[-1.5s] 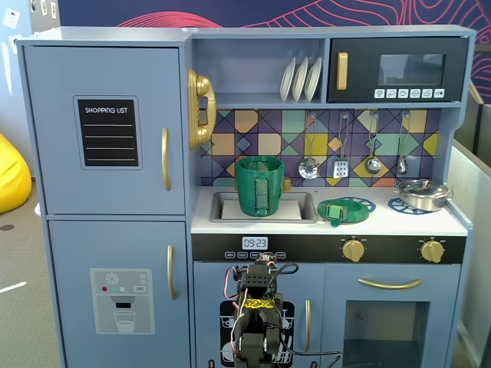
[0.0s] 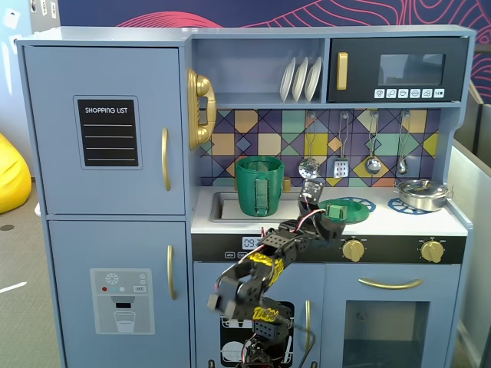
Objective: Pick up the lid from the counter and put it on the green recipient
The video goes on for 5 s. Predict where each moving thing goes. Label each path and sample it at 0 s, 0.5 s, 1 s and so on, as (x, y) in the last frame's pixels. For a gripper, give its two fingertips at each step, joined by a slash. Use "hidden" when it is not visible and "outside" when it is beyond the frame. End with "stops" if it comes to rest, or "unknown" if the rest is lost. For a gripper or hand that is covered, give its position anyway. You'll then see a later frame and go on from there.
green lid: (343, 211) (343, 211) (344, 211) (322, 185) (294, 153) (256, 146) (258, 159) stops
black robot gripper: (322, 222)/(342, 222) (331, 212)/(348, 213) (333, 210)/(347, 211) (313, 186)/(327, 186) (287, 155)/(302, 156) (254, 148)/(269, 148) (255, 159)/(270, 159) (255, 162)/(275, 162) (253, 169)/(272, 169) (255, 224)/(268, 224) (260, 276)/(267, 276)

